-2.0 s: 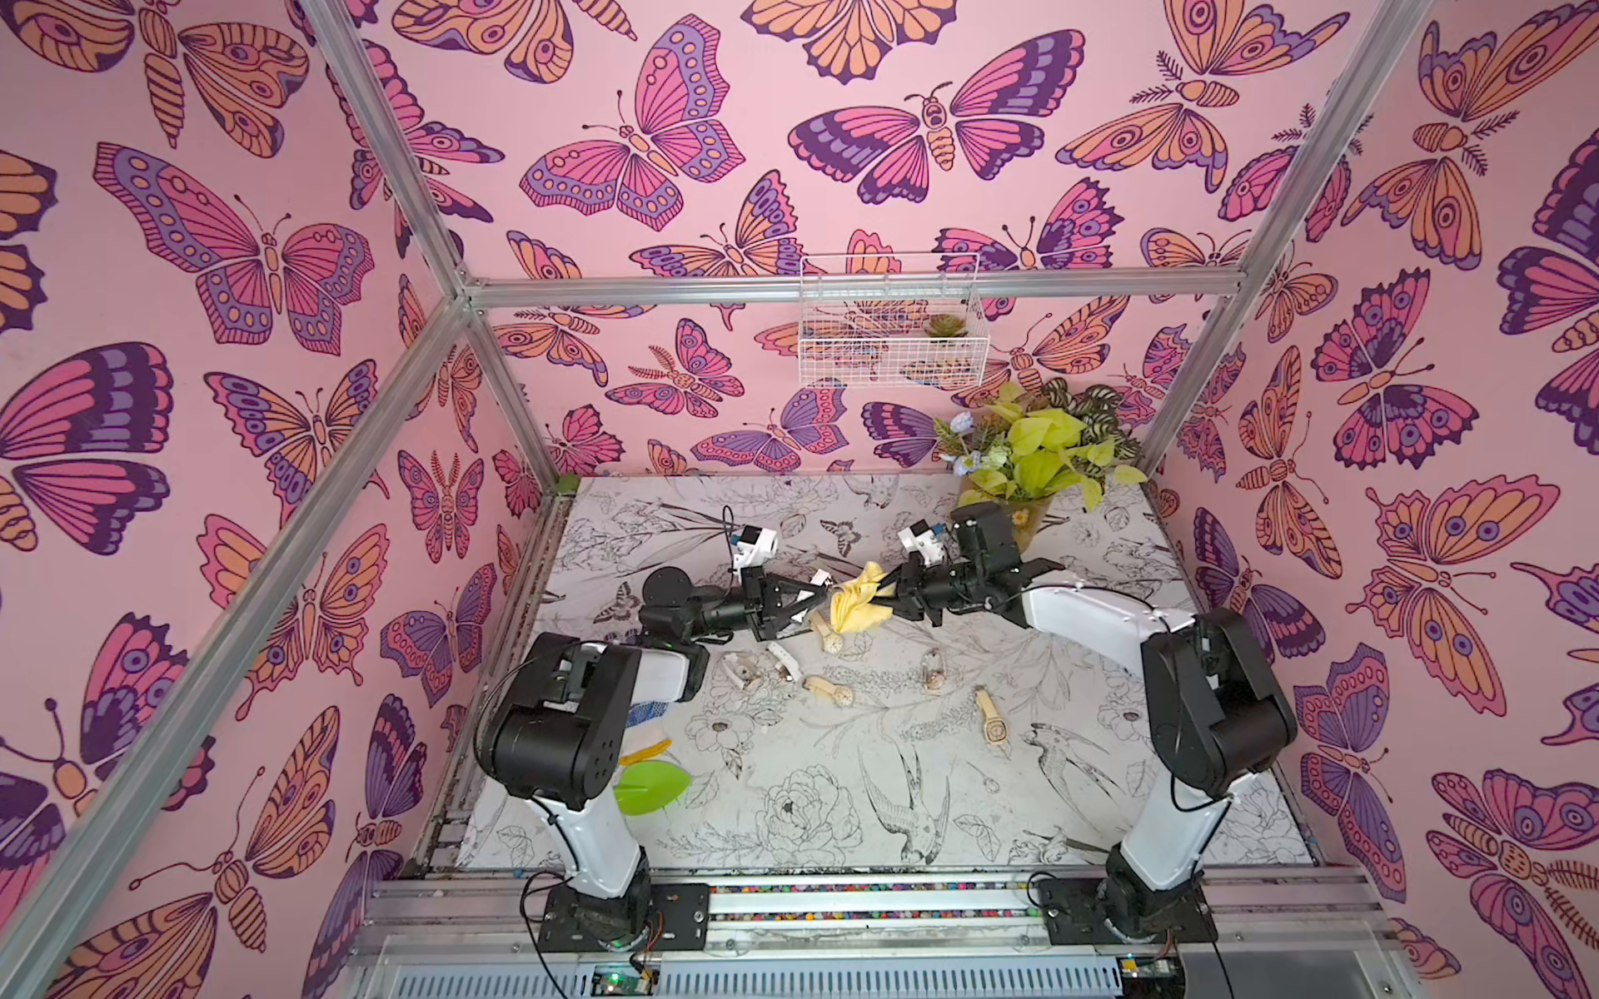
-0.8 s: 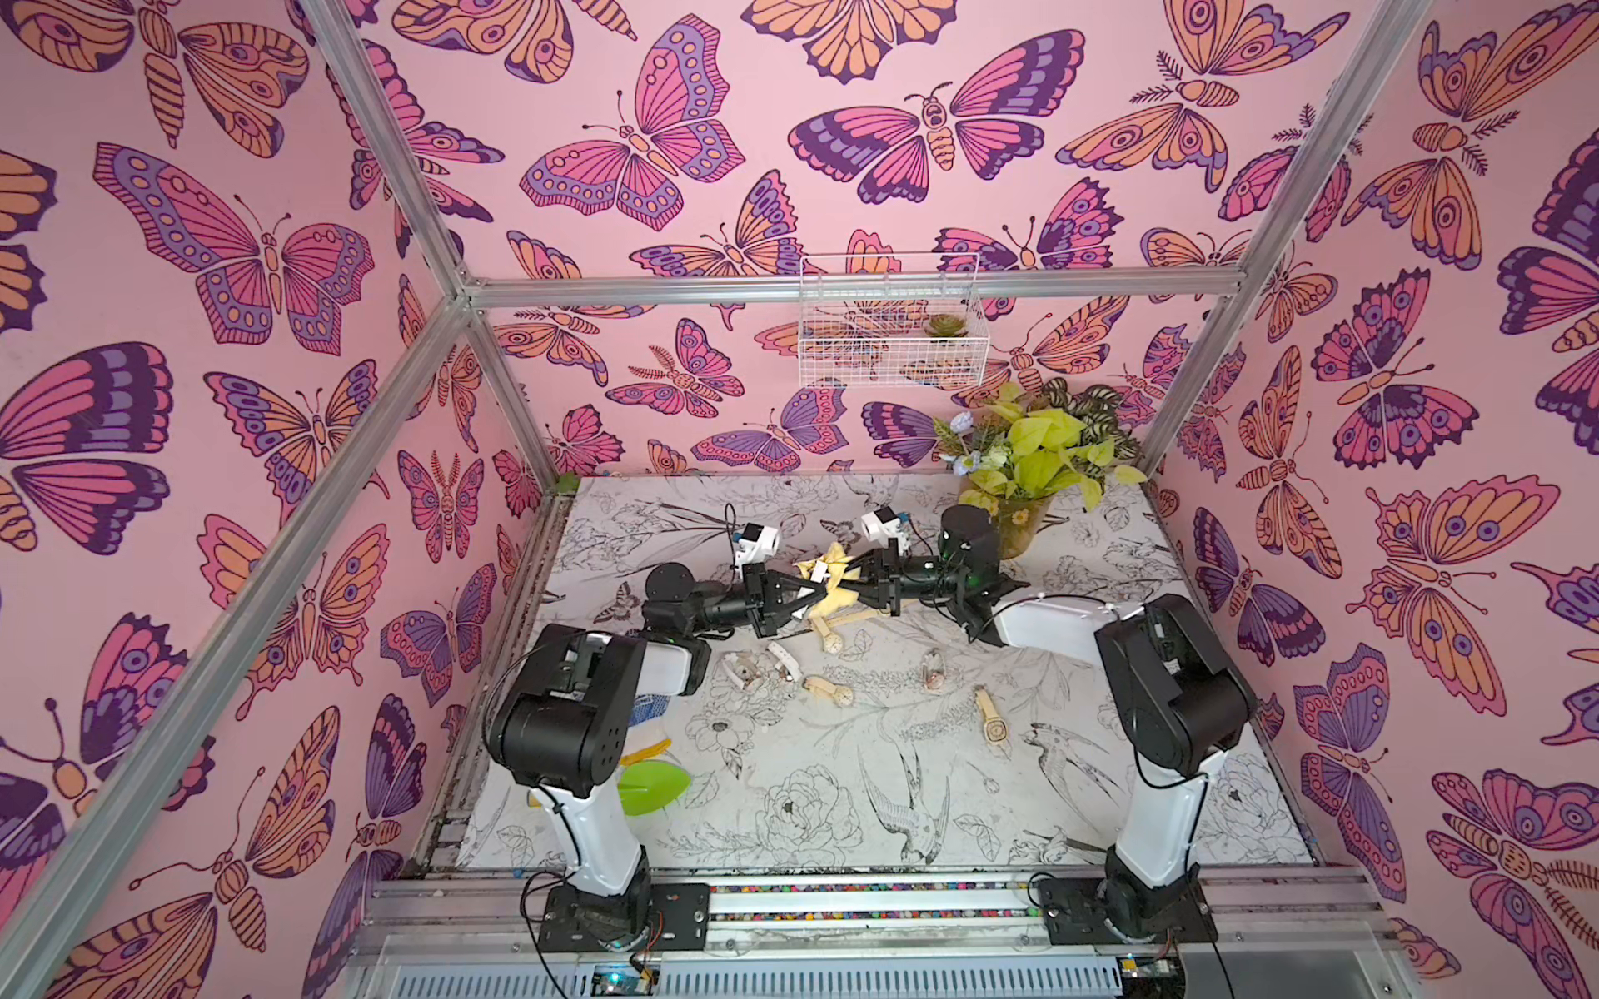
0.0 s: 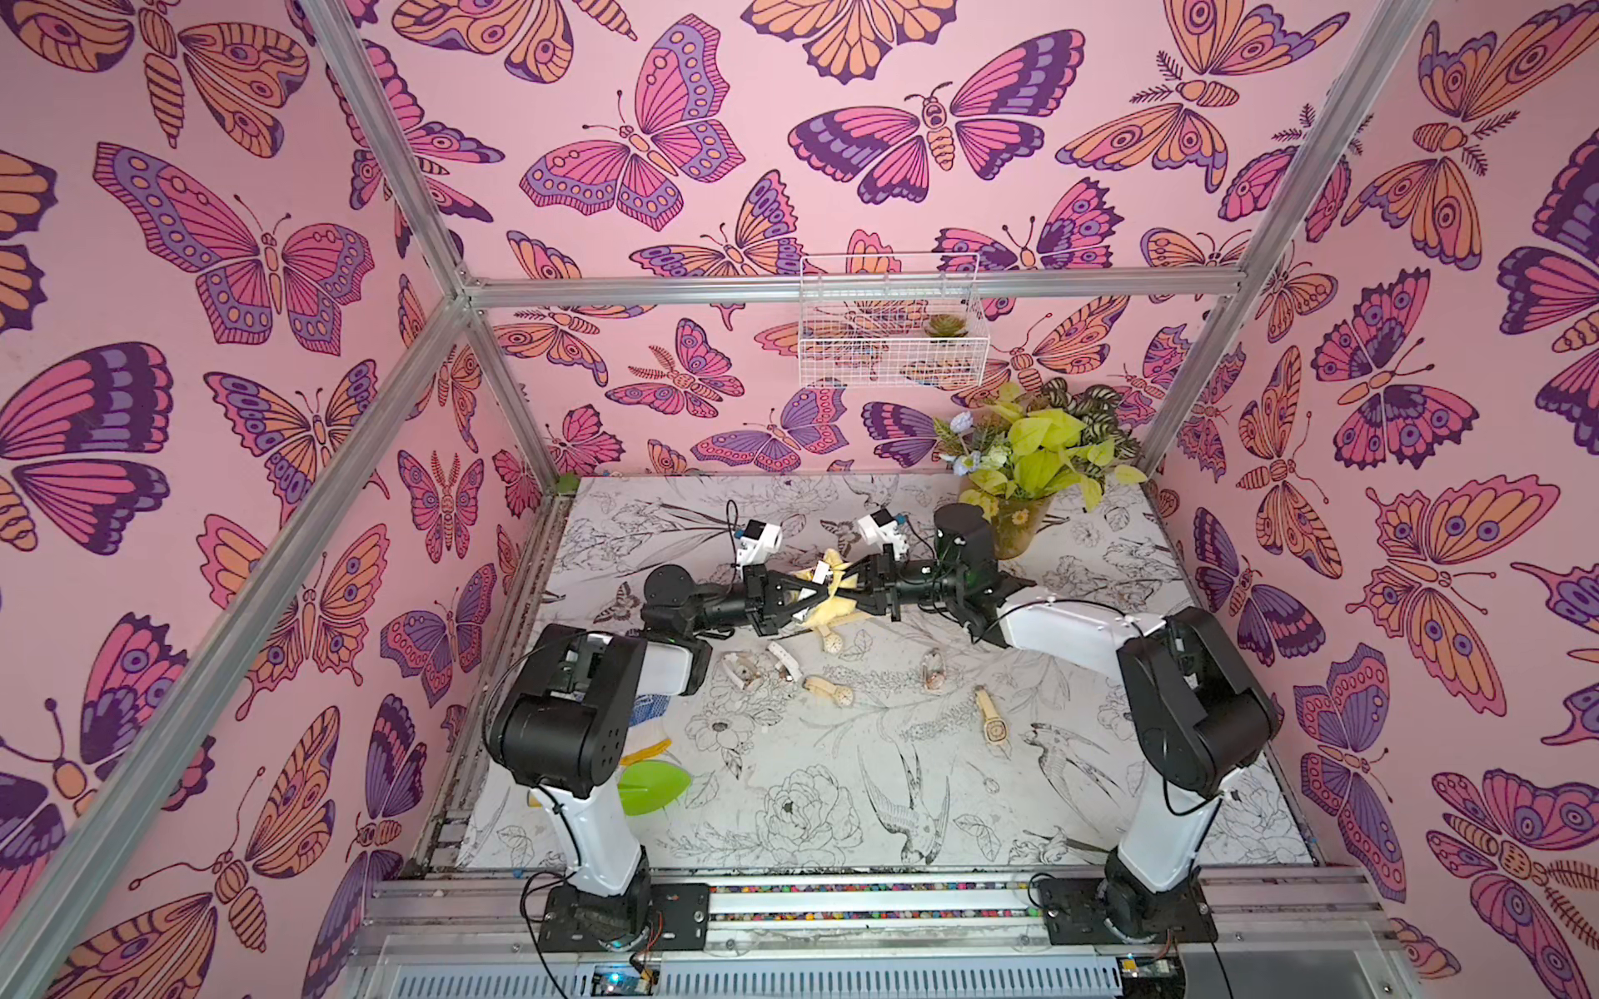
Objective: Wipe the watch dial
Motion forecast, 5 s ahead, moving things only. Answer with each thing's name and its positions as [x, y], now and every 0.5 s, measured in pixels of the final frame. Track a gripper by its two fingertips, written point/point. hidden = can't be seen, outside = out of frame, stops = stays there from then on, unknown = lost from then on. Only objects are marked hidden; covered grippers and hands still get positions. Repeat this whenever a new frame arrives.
yellow cloth: [832, 589] [828, 545] [834, 522] [852, 580] [832, 579] [816, 563] [816, 536] [846, 530] [860, 571] [854, 579] [848, 577]
robot's right gripper: [821, 588]/[822, 591] [827, 554]/[828, 557] [835, 507]/[835, 511] [858, 578]/[861, 582] [831, 575]/[833, 579] [814, 558]/[814, 563] [813, 521]/[811, 526] [850, 526]/[851, 530] [871, 574]/[874, 578] [861, 572]/[864, 576] [841, 573]/[844, 576]

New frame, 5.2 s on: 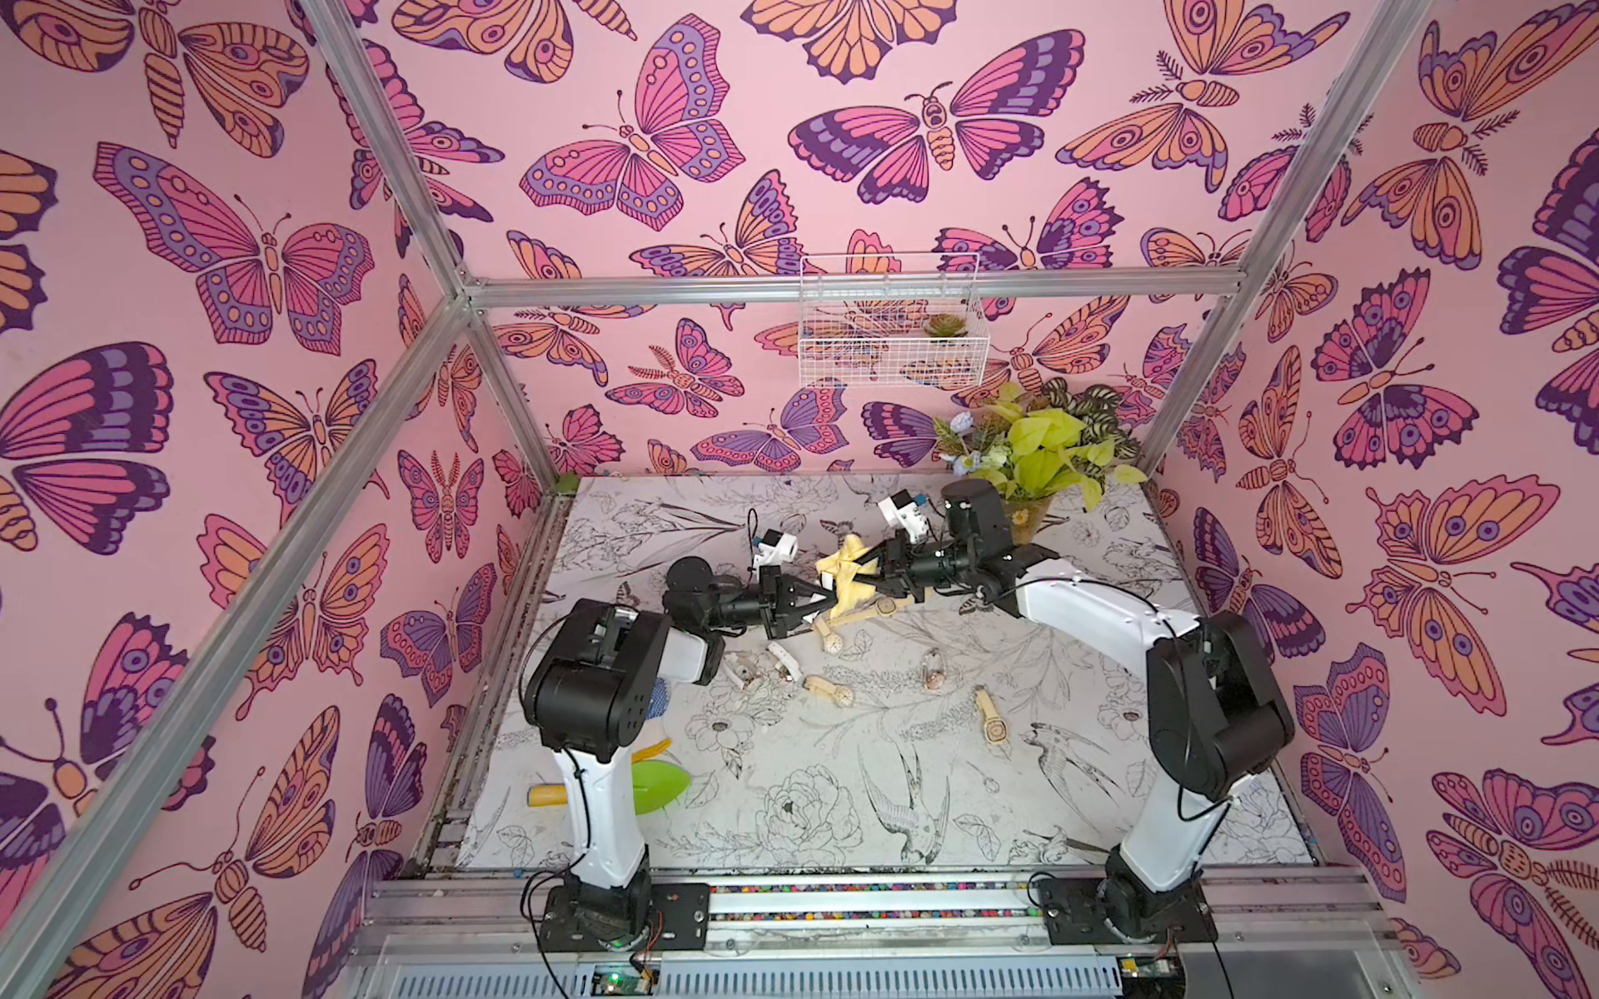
yellow cloth: [847, 577] [830, 549] [865, 568] [906, 583] [927, 597] [937, 602] [937, 604] [936, 606] [937, 603] [951, 608] [964, 613]
cream wristwatch: [827, 587] [832, 597] [830, 589] [830, 568] [812, 614] [757, 624] [742, 622] [737, 619] [740, 617] hidden hidden
robot's left gripper: [837, 602]/[837, 600] [836, 612]/[836, 610] [836, 603]/[836, 602] [838, 584]/[838, 582] [826, 625]/[828, 624] [755, 629]/[757, 627] [694, 644]/[696, 642] [696, 639]/[699, 637] [686, 641]/[709, 626] [695, 613]/[720, 597] [745, 641]/[806, 621]
robot's right gripper: [841, 573]/[844, 576] [833, 542]/[835, 545] [867, 553]/[869, 556] [912, 577]/[916, 580] [934, 593]/[939, 596] [941, 596]/[945, 599] [941, 597]/[946, 600] [939, 599]/[944, 602] [937, 597]/[942, 601] [936, 594]/[941, 598] [961, 604]/[966, 607]

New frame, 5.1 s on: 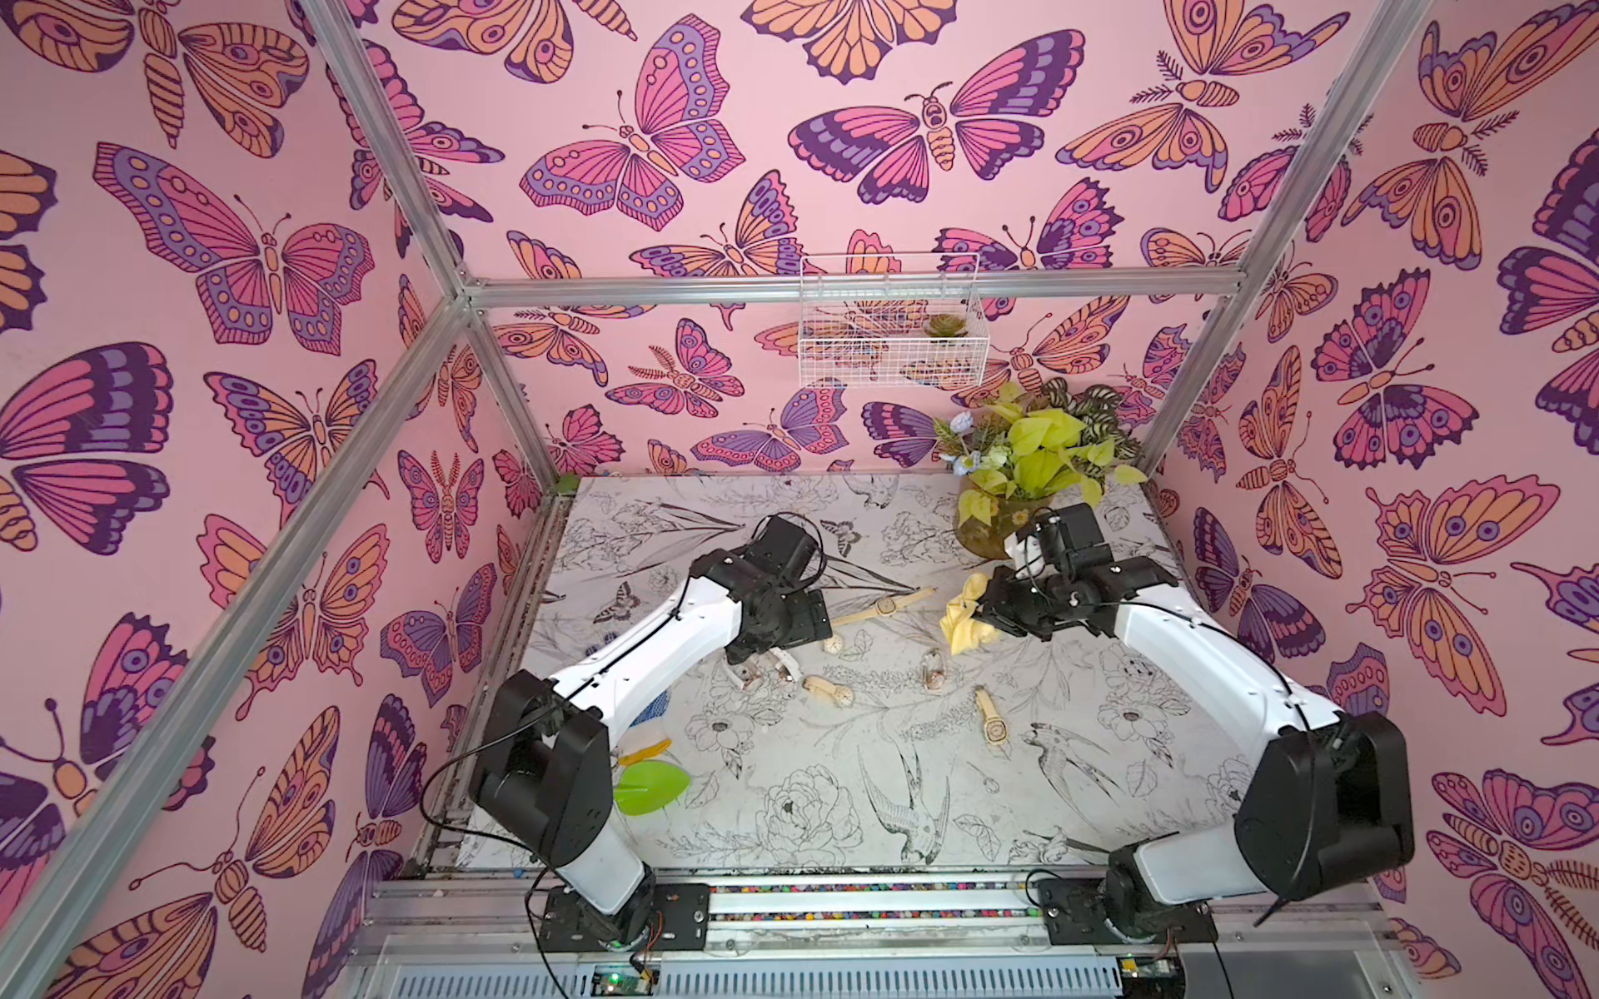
yellow cloth: [967, 614] [1019, 665] [1067, 704] [1098, 716] [1110, 727] [1112, 727] [1106, 727] [1094, 719] [1038, 674] [958, 624] [879, 595]
beige wristwatch: [989, 717] [989, 717] [989, 717] [989, 717] [989, 717] [989, 719] [989, 721] [979, 707] [926, 668] [871, 631] [834, 615]
robot's left gripper: [755, 646]/[818, 628] [834, 671]/[900, 664] [909, 689]/[966, 684] [963, 702]/[1002, 695] [978, 727]/[1013, 722] [978, 729]/[1009, 723] [986, 722]/[997, 720] [979, 702]/[984, 701] [935, 657]/[938, 656] [867, 621]/[870, 620] [823, 609]/[826, 607]
robot's right gripper: [969, 611]/[975, 614] [1027, 668]/[1034, 672] [1069, 688]/[1076, 692] [1108, 697]/[1116, 702] [1118, 710]/[1125, 715] [1119, 709]/[1126, 715] [1115, 709]/[1122, 714] [1103, 703]/[1110, 708] [1063, 673]/[1069, 678] [957, 620]/[962, 623] [877, 585]/[881, 588]

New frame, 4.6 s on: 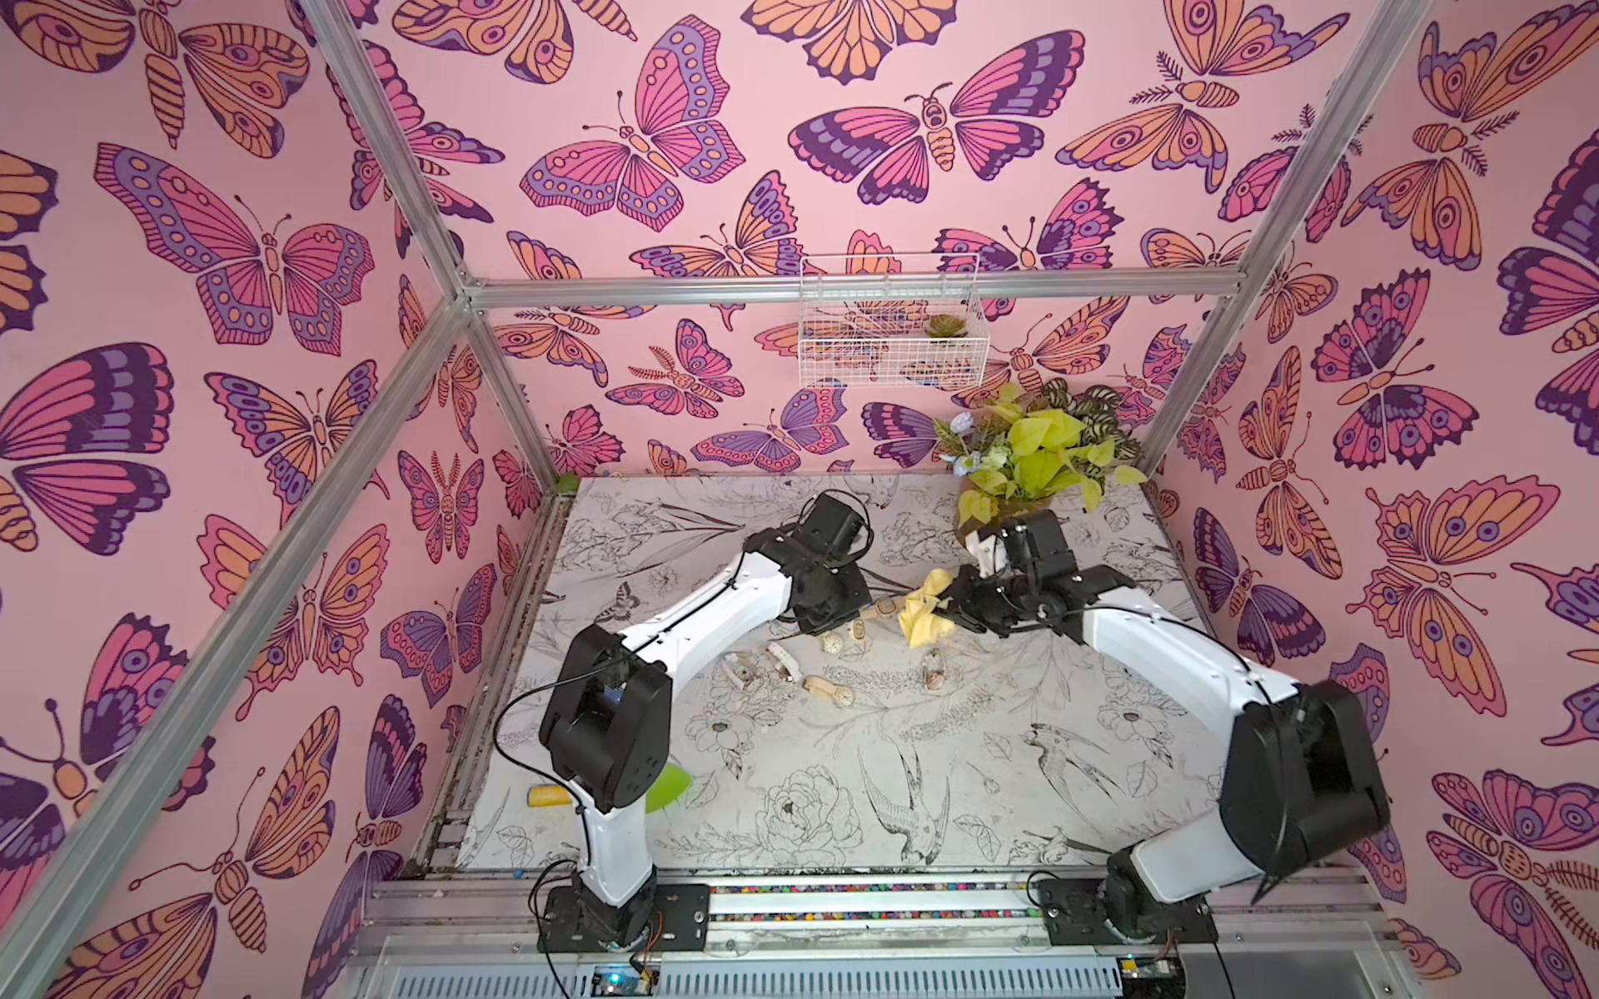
yellow cloth: [927, 609] [862, 589] [842, 597] [819, 613] [811, 597] [836, 566] [844, 579] [810, 593] [796, 600] [800, 603] [824, 598]
beige wristwatch: [855, 622] [827, 612] [819, 607] [806, 612] [797, 607] [797, 602] [791, 606] [787, 605] [779, 599] [773, 592] [773, 584]
robot's left gripper: [852, 614]/[855, 612] [818, 606]/[821, 604] [814, 598]/[817, 596] [798, 608]/[801, 606] [791, 599]/[794, 597] [794, 592]/[796, 590] [782, 595]/[784, 593] [784, 599]/[786, 596] [771, 600]/[773, 597] [769, 580]/[771, 578] [772, 571]/[774, 569]
robot's right gripper: [929, 606]/[934, 609] [865, 584]/[869, 586] [840, 592]/[844, 594] [811, 612]/[816, 614] [800, 593]/[805, 596] [836, 555]/[840, 559] [848, 568]/[853, 572] [804, 588]/[808, 591] [782, 595]/[786, 599] [800, 611]/[805, 614] [829, 586]/[833, 590]

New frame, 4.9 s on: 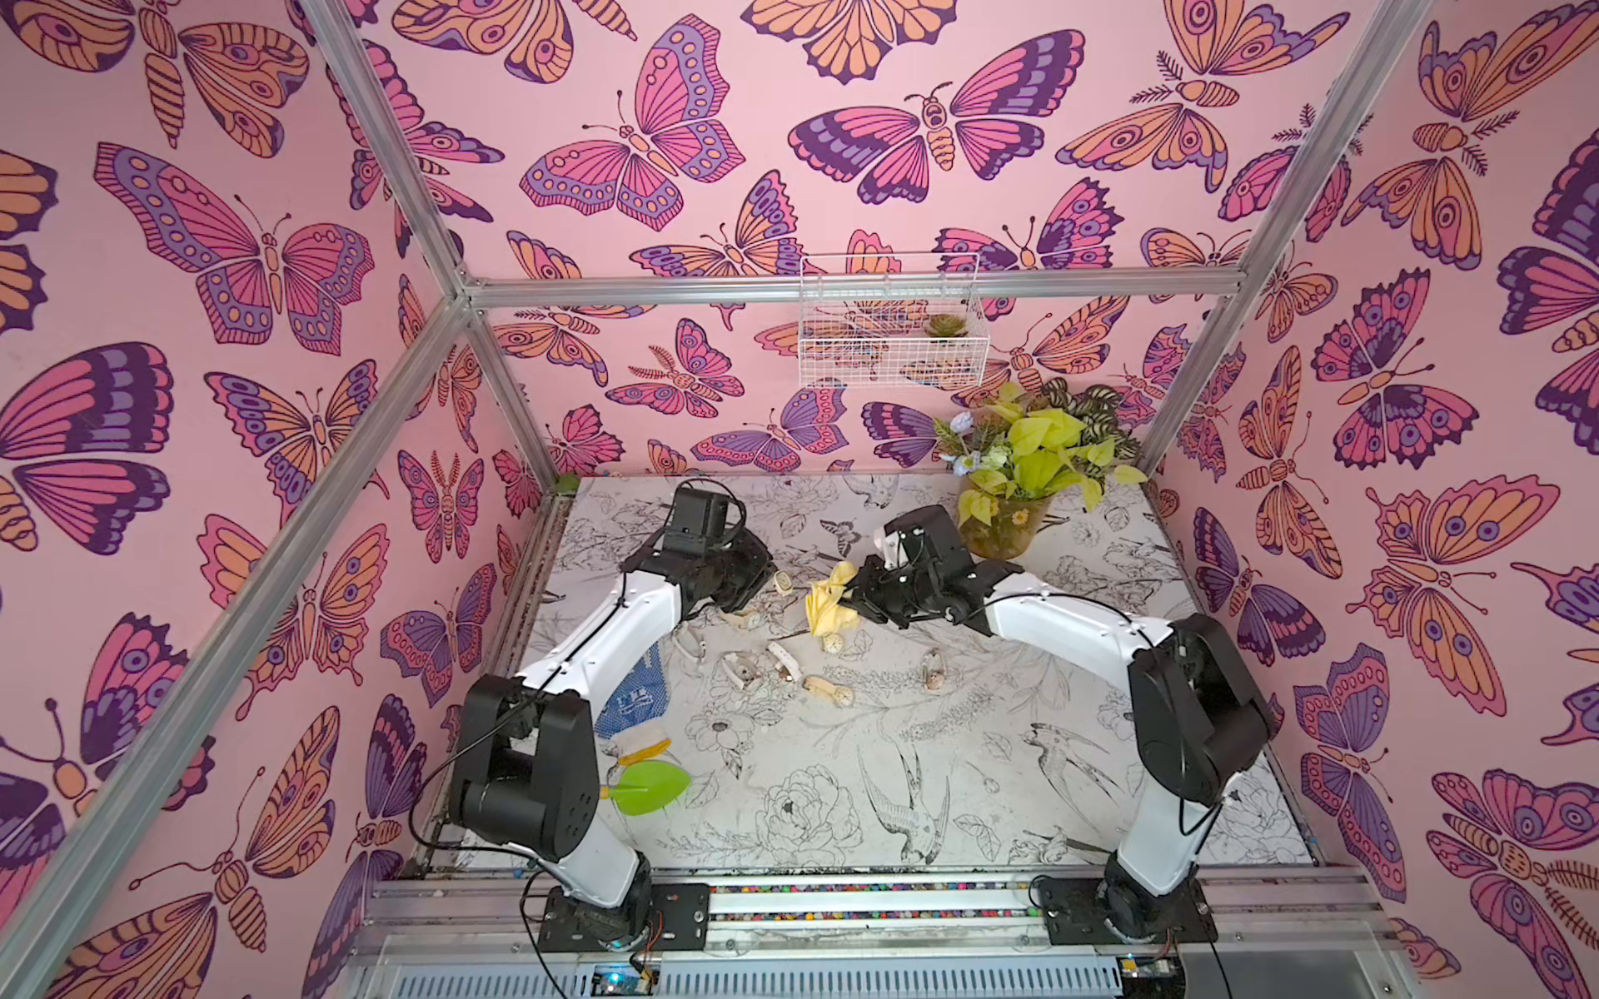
yellow cloth: [830, 599] [809, 593] [788, 587] [782, 581] [786, 574] [790, 567] [794, 555] [804, 544] [854, 547] [877, 574] [887, 574]
robot's right gripper: [833, 598]/[838, 601] [806, 579]/[810, 582] [773, 588]/[777, 592] [823, 552]/[827, 556] [834, 536]/[838, 539] [776, 573]/[781, 576] [768, 575]/[773, 577] [809, 533]/[814, 536] [859, 534]/[864, 537] [877, 568]/[883, 570] [888, 569]/[894, 570]

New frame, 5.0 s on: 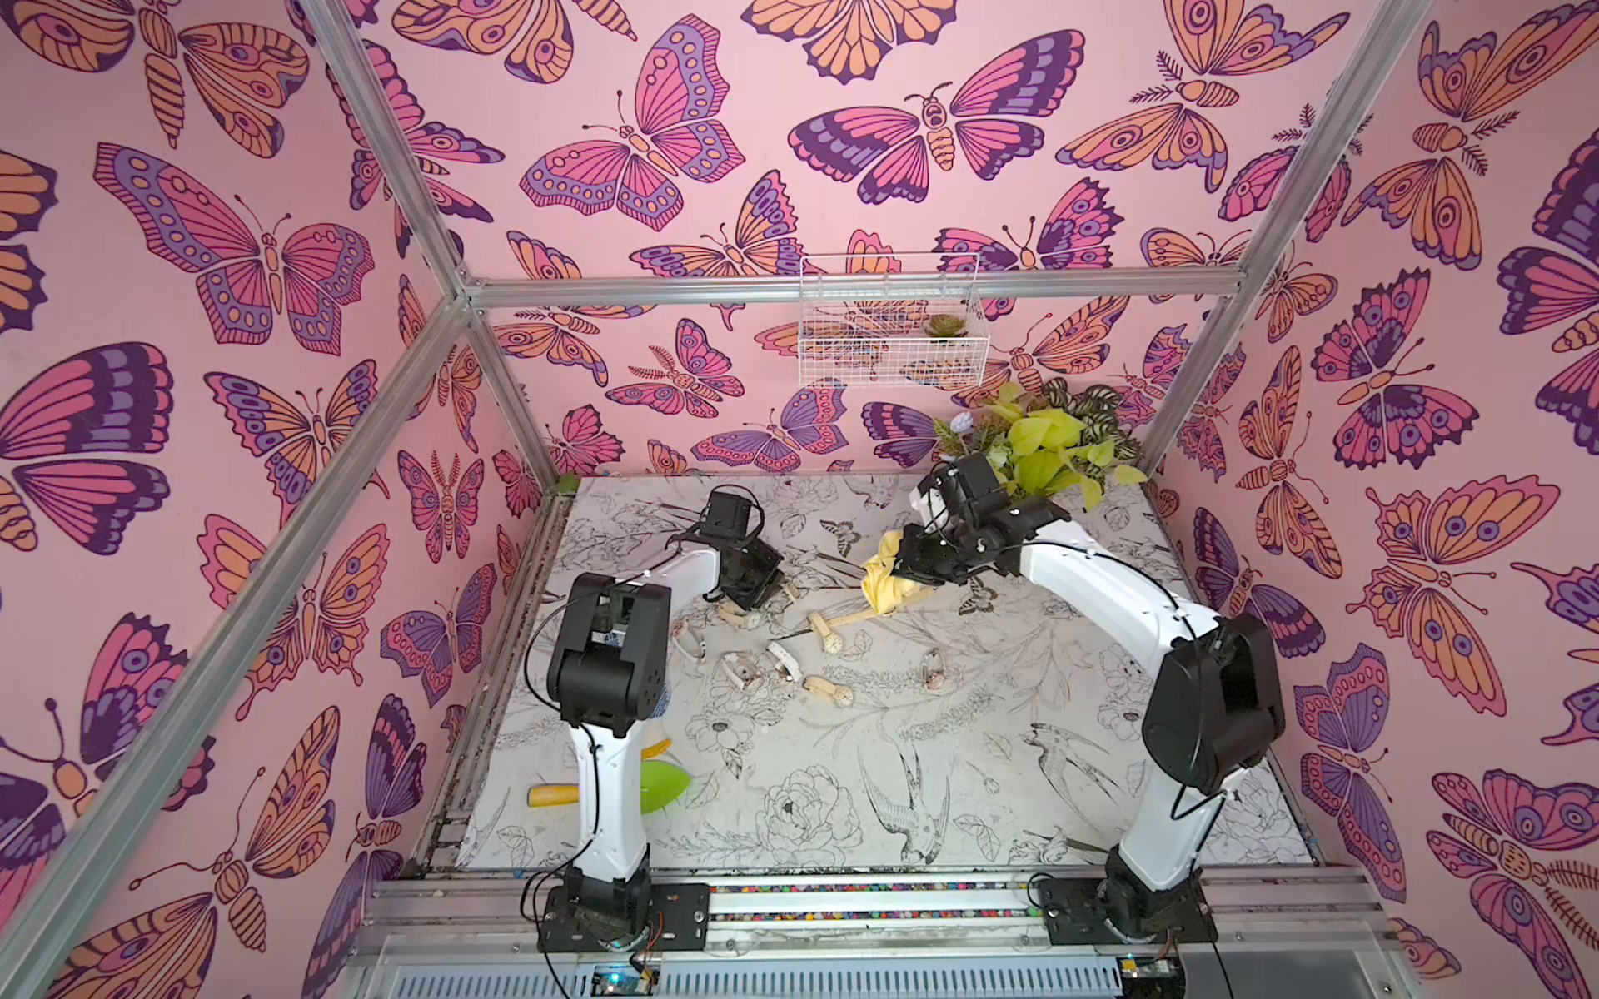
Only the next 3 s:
yellow cloth: [887, 574] [917, 582] [981, 618] stops
robot's left gripper: [782, 586]/[786, 579] [761, 605]/[787, 570] [736, 583]/[778, 540] [670, 614]/[731, 589] [596, 643]/[661, 622] [607, 638]/[668, 626] [611, 616]/[672, 608]
robot's right gripper: [888, 569]/[894, 570] [919, 576]/[926, 577] [948, 597]/[1007, 612] [985, 563]/[1045, 578] [1041, 603]/[1106, 612] [1042, 606]/[1108, 612] [1050, 611]/[1116, 620]

